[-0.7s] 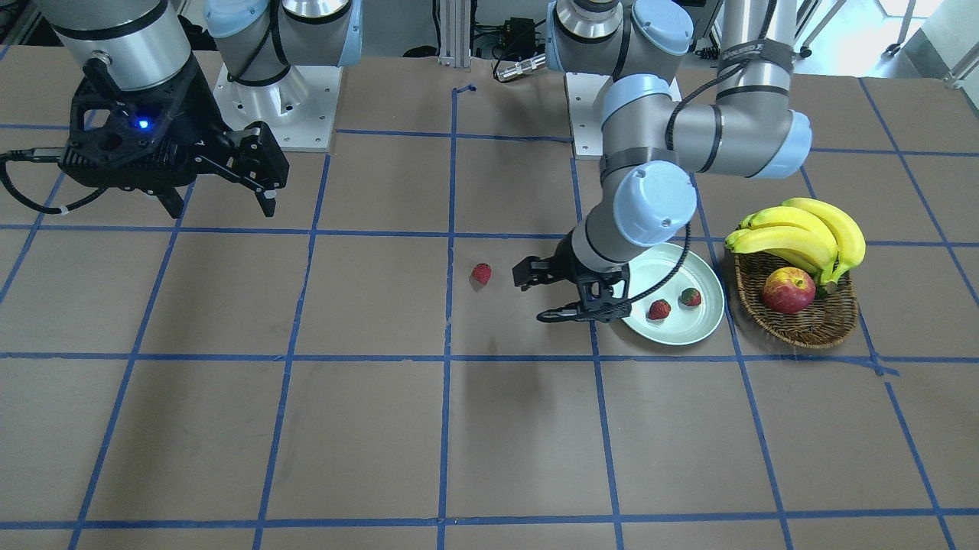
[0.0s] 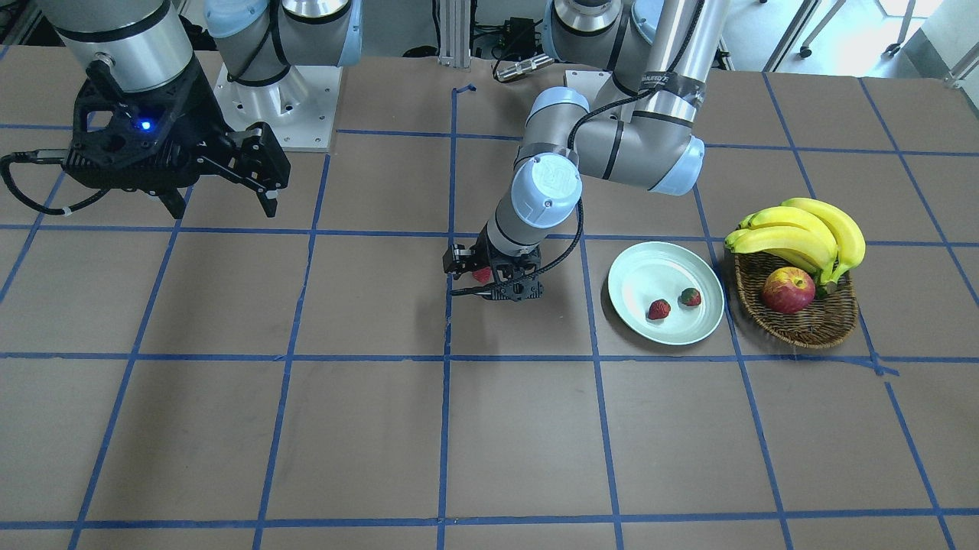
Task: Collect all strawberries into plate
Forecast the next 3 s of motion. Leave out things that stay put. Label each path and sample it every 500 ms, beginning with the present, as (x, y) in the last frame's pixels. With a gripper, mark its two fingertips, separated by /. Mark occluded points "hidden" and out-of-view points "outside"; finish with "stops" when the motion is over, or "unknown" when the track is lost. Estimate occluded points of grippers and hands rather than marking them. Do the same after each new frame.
red strawberry: (480, 275) (500, 283) (520, 291) (574, 296) (654, 299) (642, 297) (624, 295)
robot's left gripper: (504, 272)/(457, 274) (493, 266)/(463, 268) (494, 278)/(478, 279) (596, 297)/(579, 301) (661, 286)/(645, 290) (682, 275)/(643, 286) (728, 284)/(669, 298)

